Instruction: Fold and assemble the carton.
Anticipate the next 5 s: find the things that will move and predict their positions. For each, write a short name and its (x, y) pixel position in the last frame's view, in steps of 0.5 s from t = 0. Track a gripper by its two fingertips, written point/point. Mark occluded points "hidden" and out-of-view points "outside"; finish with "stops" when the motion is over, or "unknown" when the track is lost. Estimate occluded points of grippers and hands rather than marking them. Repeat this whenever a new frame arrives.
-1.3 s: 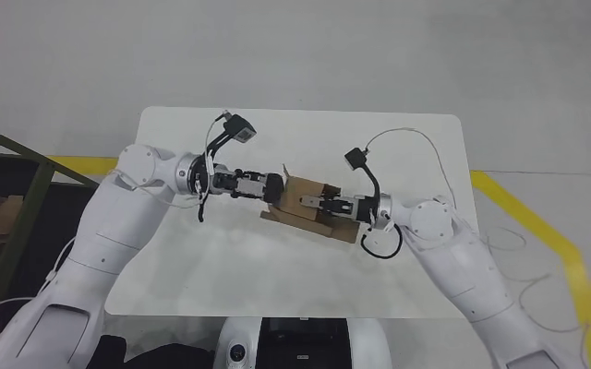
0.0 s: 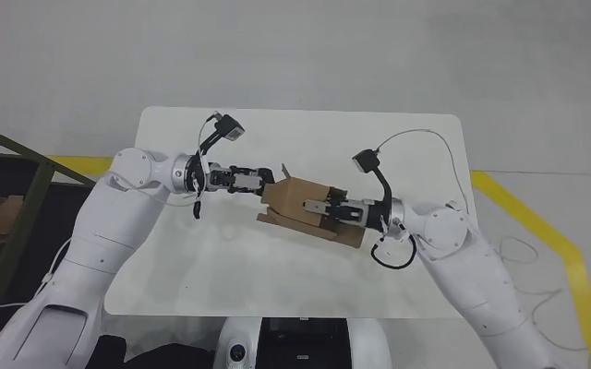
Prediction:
brown cardboard carton: (308, 208) (313, 203) (317, 198) (320, 193) (317, 191) (322, 184) (329, 186) (329, 193) (323, 203) (317, 212) (317, 215)
robot's left gripper: (274, 183)/(261, 183) (283, 192)/(270, 193) (285, 204)/(272, 204) (293, 217)/(282, 220) (298, 221)/(288, 224) (301, 217)/(291, 218) (294, 214)/(283, 216) (279, 197)/(260, 196) (274, 186)/(260, 186) (279, 189)/(265, 189) (292, 202)/(271, 201)
robot's right gripper: (303, 204)/(303, 204) (304, 202)/(304, 202) (314, 188)/(314, 188) (315, 186)/(315, 186) (313, 187)/(313, 187) (306, 195)/(306, 195) (319, 182)/(319, 182) (324, 196)/(324, 196) (318, 212)/(318, 212) (316, 220)/(316, 220) (312, 220)/(312, 220)

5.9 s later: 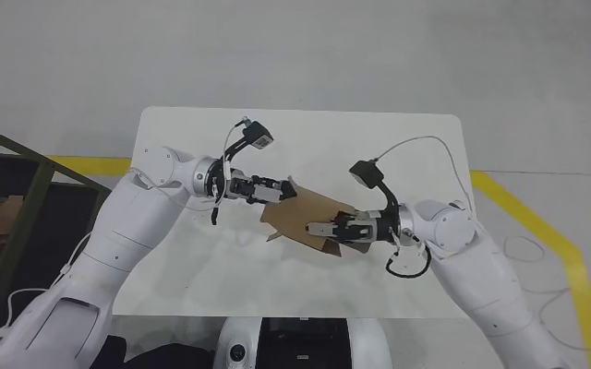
brown cardboard carton: (312, 220) (316, 215) (327, 206) (337, 208) (341, 208) (341, 208) (341, 206) (341, 203) (339, 203) (334, 210) (333, 211)
robot's left gripper: (297, 198)/(280, 198) (294, 195)/(278, 195) (288, 190)/(273, 194) (268, 169)/(265, 203) (250, 168)/(252, 210) (249, 163)/(255, 209) (275, 178)/(279, 234) (279, 186)/(277, 247) (293, 207)/(280, 271) (298, 209)/(280, 273) (288, 193)/(271, 257)
robot's right gripper: (306, 229)/(306, 228) (311, 220)/(311, 220) (324, 207)/(324, 207) (337, 208)/(336, 208) (339, 208)/(339, 208) (337, 208)/(337, 208) (339, 198)/(339, 198) (337, 204)/(336, 204) (337, 202)/(337, 202) (329, 209)/(329, 209) (328, 209)/(327, 210)

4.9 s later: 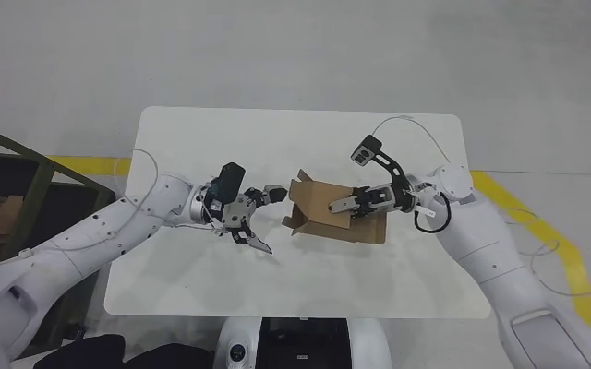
brown cardboard carton: (333, 210) (331, 212) (327, 215) (326, 215) (326, 217) (337, 200) (338, 194) (338, 191) (331, 202) (334, 200) (349, 193)
robot's left gripper: (287, 191)/(271, 255) (296, 205)/(275, 270) (302, 201)/(281, 267) (301, 197)/(282, 262) (295, 188)/(289, 218) (281, 166)/(273, 224) (283, 195)/(270, 262) (272, 197)/(263, 267) (257, 156)/(256, 219) (260, 157)/(259, 219) (250, 147)/(255, 210)
robot's right gripper: (329, 209)/(329, 209) (326, 211)/(325, 212) (320, 217)/(320, 217) (320, 217)/(319, 217) (320, 217)/(320, 217) (334, 195)/(333, 196) (334, 191)/(334, 192) (338, 185)/(338, 185) (326, 203)/(326, 203) (333, 198)/(333, 198) (345, 190)/(345, 190)

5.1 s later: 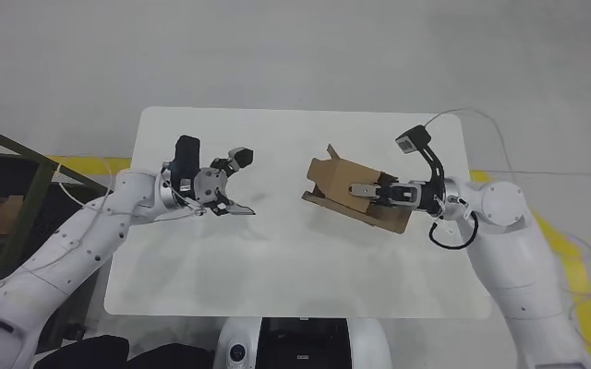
brown cardboard carton: (353, 191) (336, 192) (328, 199) (324, 204) (322, 206) (322, 206) (322, 206) (322, 206) (322, 208) stops
robot's left gripper: (252, 151)/(255, 215) (282, 176)/(277, 243) (297, 185)/(287, 254) (298, 183)/(288, 251) (295, 180)/(285, 249) (297, 189)/(290, 238) (294, 186)/(287, 232) (289, 176)/(285, 218) (293, 169)/(290, 221) (296, 167)/(294, 221) (301, 169)/(298, 222)
robot's right gripper: (348, 189)/(348, 189) (334, 191)/(334, 191) (325, 198)/(325, 198) (318, 207)/(317, 207) (318, 208)/(318, 209) (318, 209)/(317, 209) (318, 209)/(318, 209) (318, 211)/(317, 211) (317, 212)/(317, 212) stops

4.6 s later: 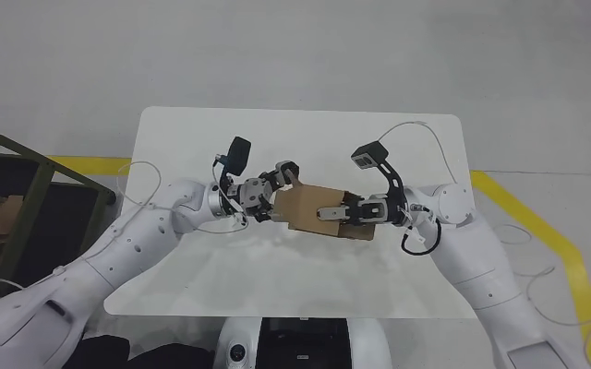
brown cardboard carton: (321, 211) (321, 212) (324, 210) (317, 225) (312, 229) (315, 224) (317, 218) (317, 218) (320, 211) (321, 206) (317, 206)
robot's left gripper: (298, 168)/(295, 221) (301, 169)/(299, 223) (287, 156)/(286, 208) (256, 138)/(258, 182) (273, 149)/(275, 182) (283, 165)/(284, 200) (287, 172)/(289, 209) (292, 171)/(294, 210) (279, 167)/(276, 205) (270, 174)/(270, 209) (269, 170)/(286, 201)
robot's right gripper: (317, 214)/(317, 214) (316, 216)/(316, 216) (320, 214)/(319, 214) (311, 229)/(311, 229) (307, 234)/(307, 234) (311, 228)/(310, 228) (311, 223)/(311, 223) (310, 225)/(310, 225) (315, 214)/(315, 214) (314, 208)/(314, 208) (310, 209)/(310, 209)

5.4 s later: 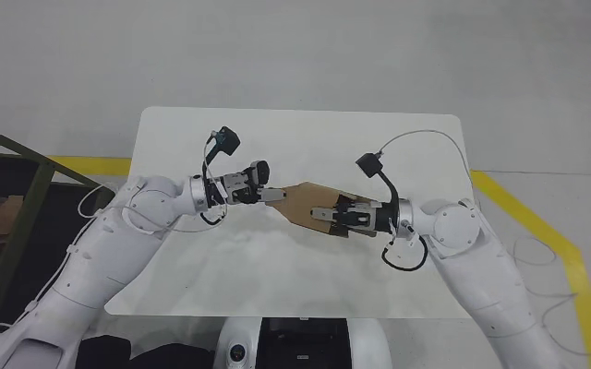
brown cardboard carton: (317, 208) (318, 212) (320, 216) (321, 220) (321, 220) (321, 220) (320, 217) (318, 212) (315, 211) stops
robot's left gripper: (268, 170)/(285, 196) (268, 171)/(280, 193) (275, 175)/(285, 198) (283, 185)/(291, 212) (291, 190)/(294, 216) (297, 190)/(301, 217) (284, 182)/(289, 205) (262, 163)/(267, 205) (243, 160)/(258, 213) (246, 171)/(257, 228) (263, 182)/(266, 238)
robot's right gripper: (310, 212)/(310, 212) (307, 216)/(307, 216) (305, 218)/(305, 218) (308, 222)/(308, 222) (310, 222)/(309, 222) (310, 223)/(310, 223) (317, 218)/(316, 218) (310, 211)/(310, 211) (296, 210)/(296, 210) (295, 201)/(303, 212) (319, 203)/(323, 214)

